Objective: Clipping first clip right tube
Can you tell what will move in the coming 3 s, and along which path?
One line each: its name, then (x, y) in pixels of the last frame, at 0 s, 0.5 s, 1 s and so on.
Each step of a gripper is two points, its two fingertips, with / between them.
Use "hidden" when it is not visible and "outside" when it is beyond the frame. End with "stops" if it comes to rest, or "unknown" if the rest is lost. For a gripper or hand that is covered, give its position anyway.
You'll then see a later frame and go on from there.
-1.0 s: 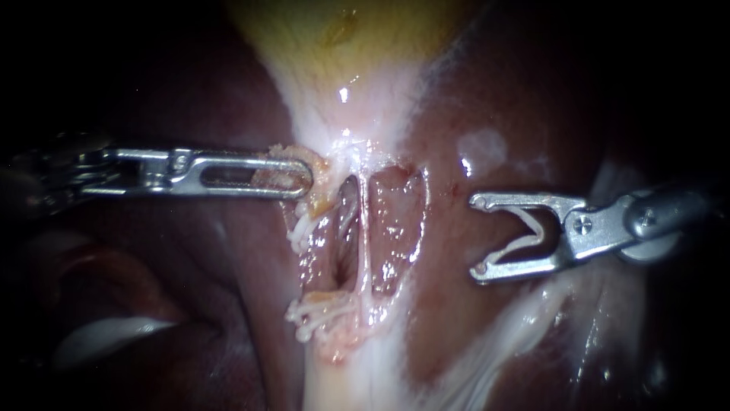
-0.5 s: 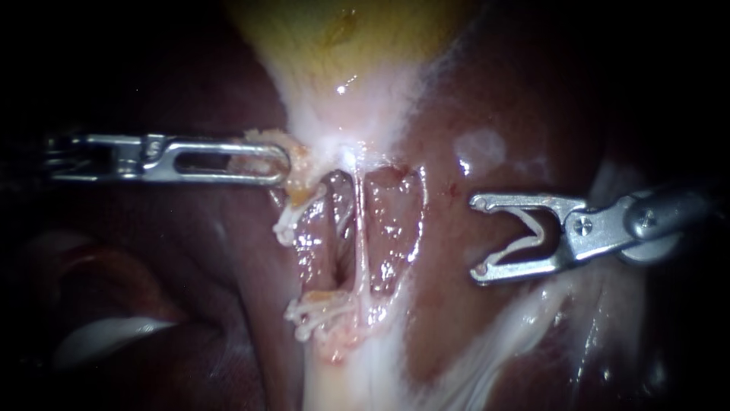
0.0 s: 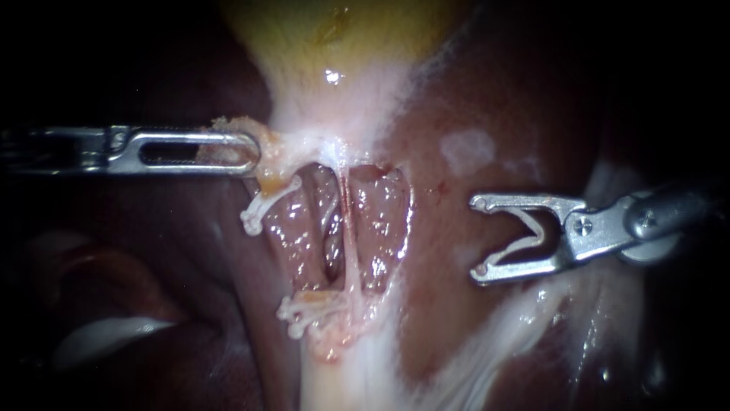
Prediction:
white surgical clip: (512, 239) (471, 242) (413, 251) (373, 254) (355, 271) (346, 282) (340, 291)
right gripper: (471, 202)/(472, 276) (431, 209)/(429, 281) (381, 221)/(372, 287) (346, 228)/(332, 288) (320, 247)/(317, 307) (310, 265)/(309, 313) (303, 290)/(303, 306)

